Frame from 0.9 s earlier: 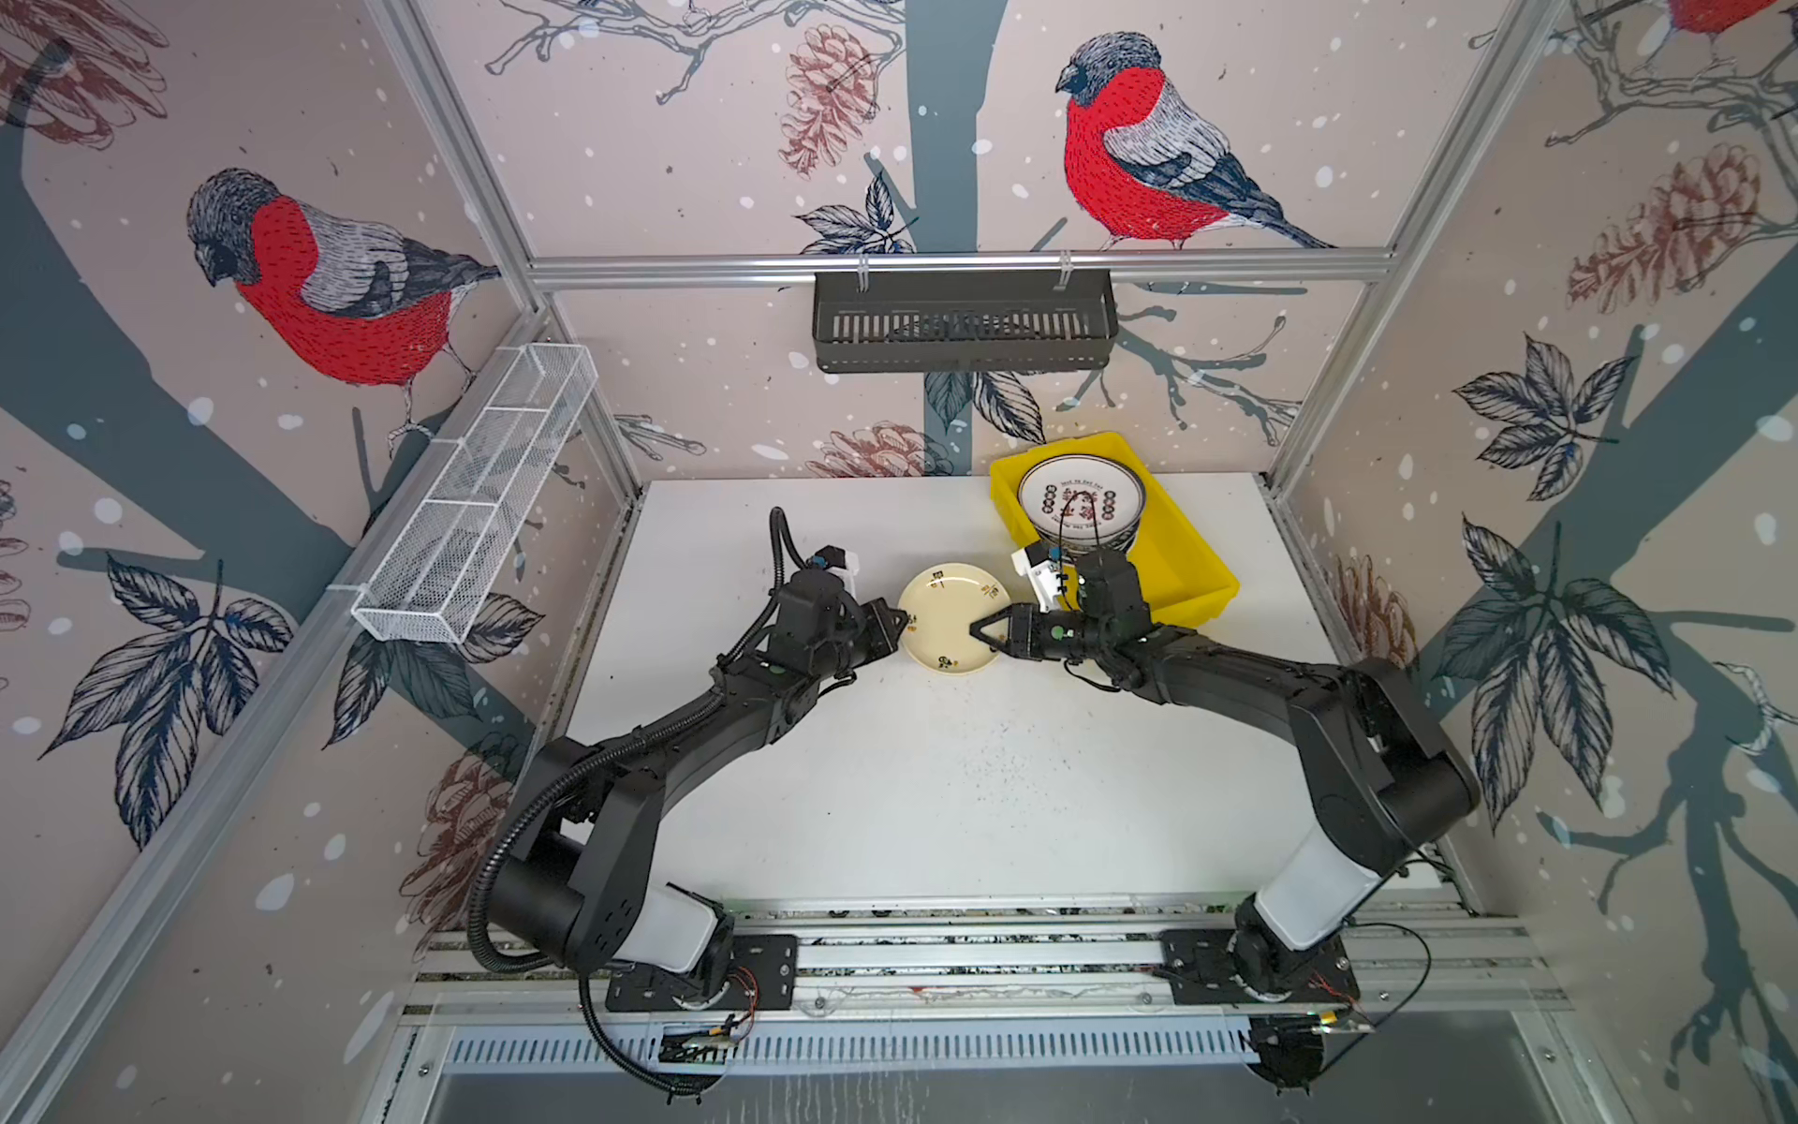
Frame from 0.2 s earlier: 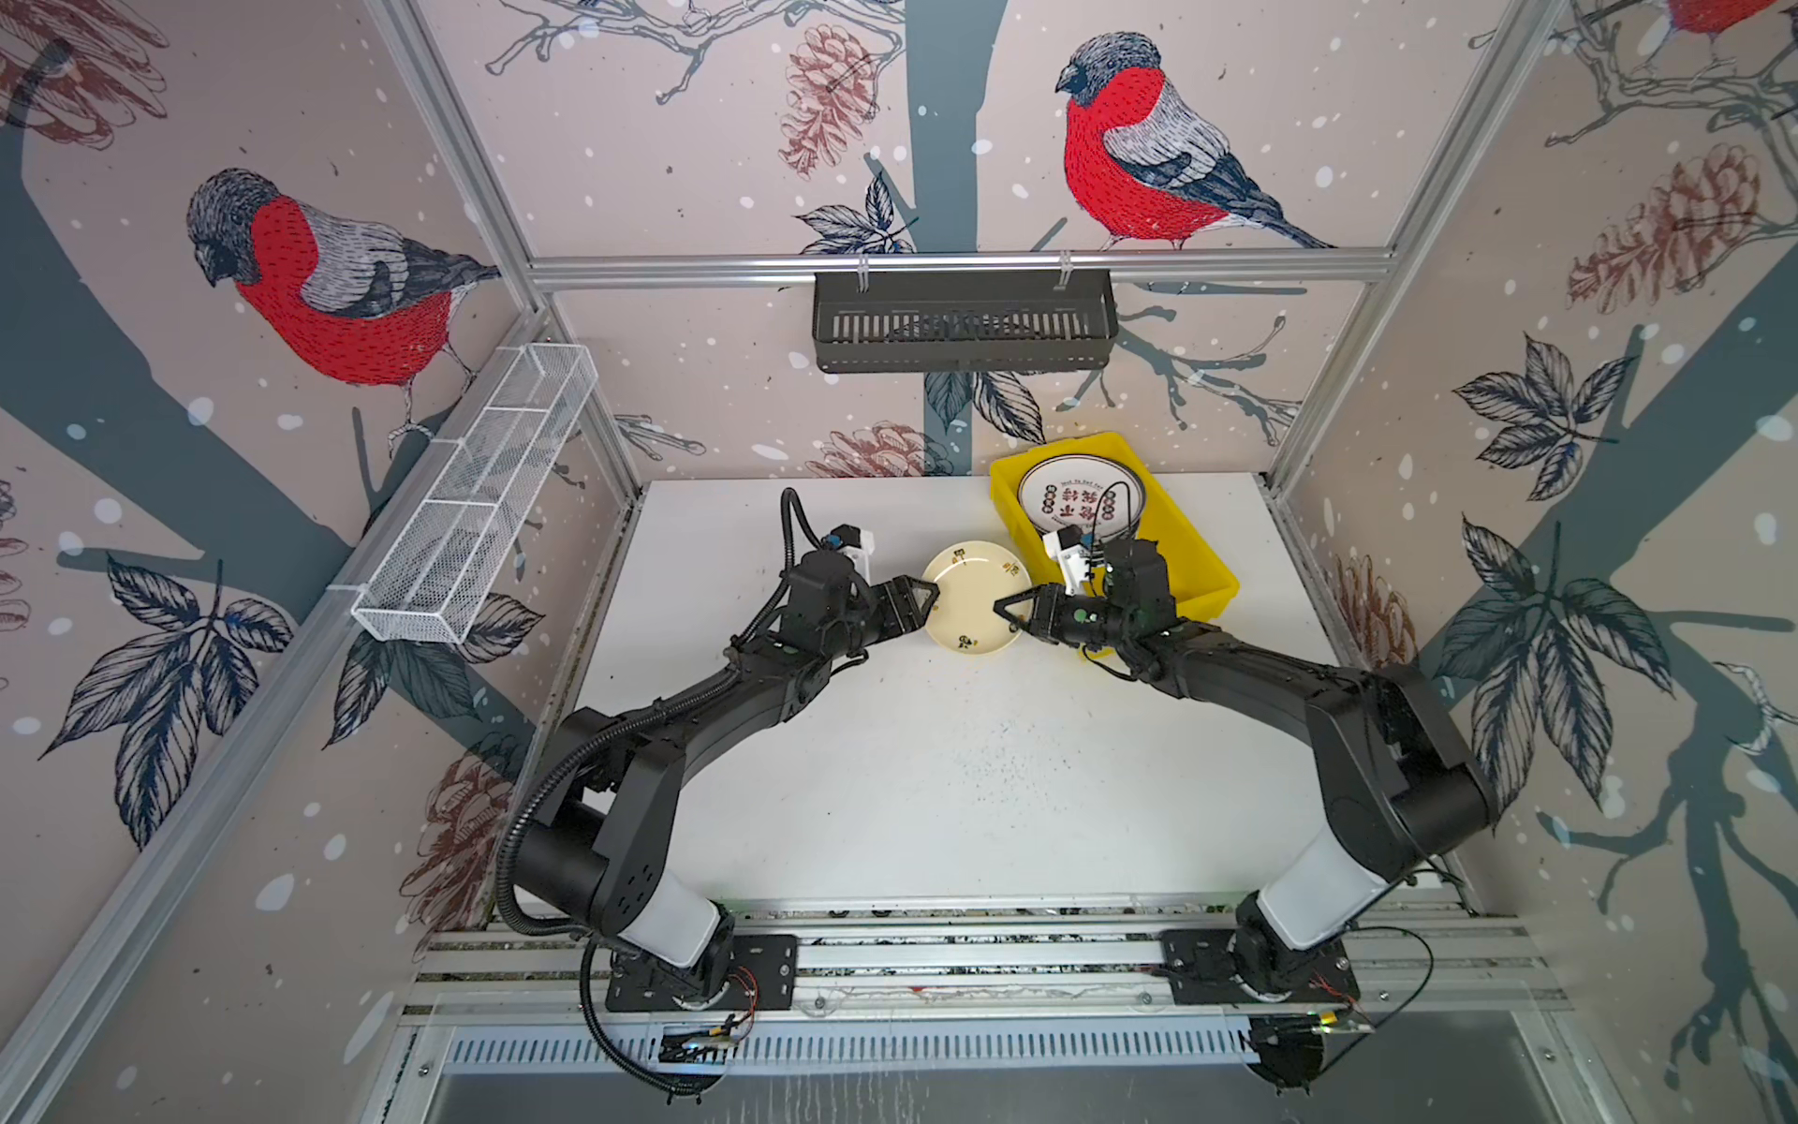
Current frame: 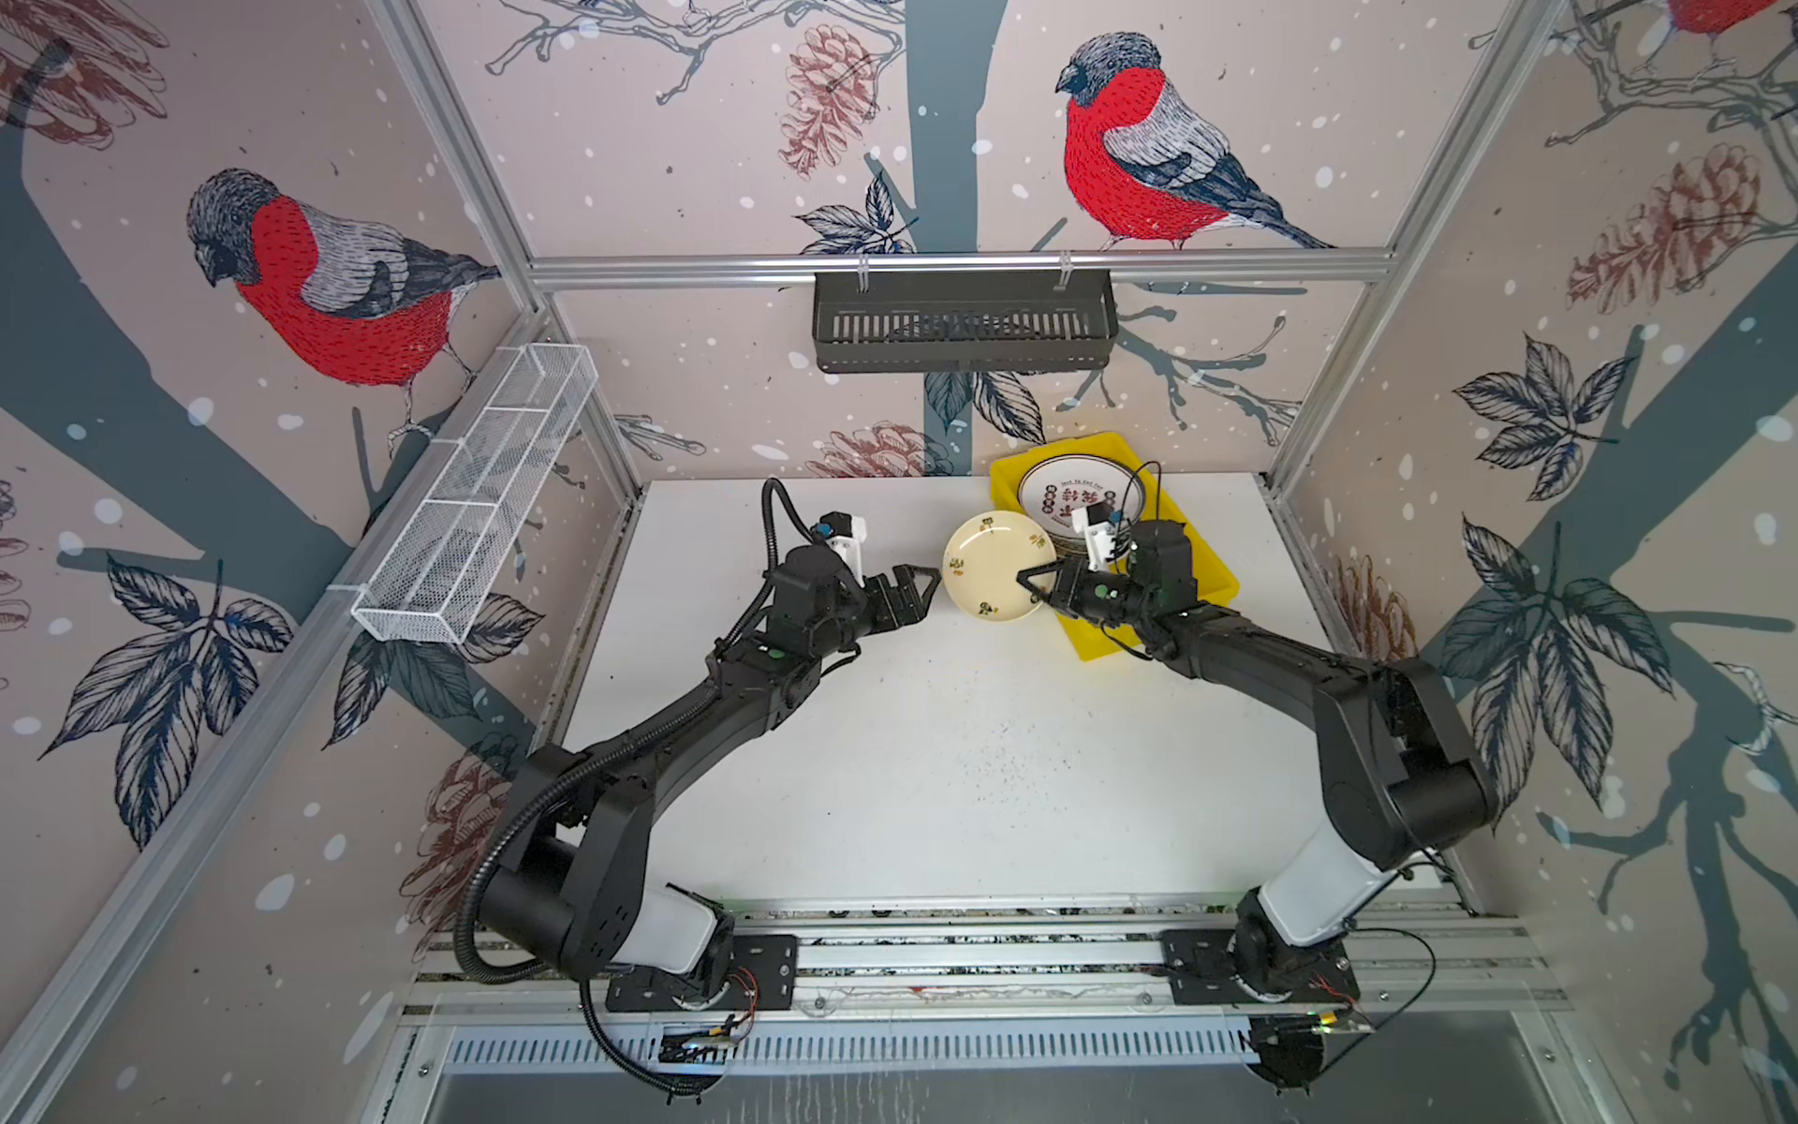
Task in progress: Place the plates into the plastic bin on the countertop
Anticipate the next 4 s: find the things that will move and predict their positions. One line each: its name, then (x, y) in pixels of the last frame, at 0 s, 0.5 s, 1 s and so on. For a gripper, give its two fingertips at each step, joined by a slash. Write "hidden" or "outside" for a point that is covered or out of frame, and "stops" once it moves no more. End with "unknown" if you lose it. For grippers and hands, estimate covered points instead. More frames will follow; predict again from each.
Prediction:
cream plate: (997, 565) (1093, 472) (1084, 486) stops
robot's left gripper: (891, 587)/(939, 575) (868, 594)/(923, 588) (855, 598)/(913, 594) (825, 590)/(889, 588) (727, 603)/(801, 598) (707, 620)/(781, 619) (701, 637)/(773, 638) (696, 627)/(766, 622) (692, 631)/(761, 625)
robot's right gripper: (1019, 579)/(1022, 580) (1105, 485)/(1108, 487) (1101, 492)/(1104, 494) (1100, 465)/(1143, 493) (1218, 542)/(1286, 569) (1257, 627)/(1326, 664) (1235, 620)/(1301, 649) (1190, 622)/(1258, 636) (1194, 619)/(1263, 634)

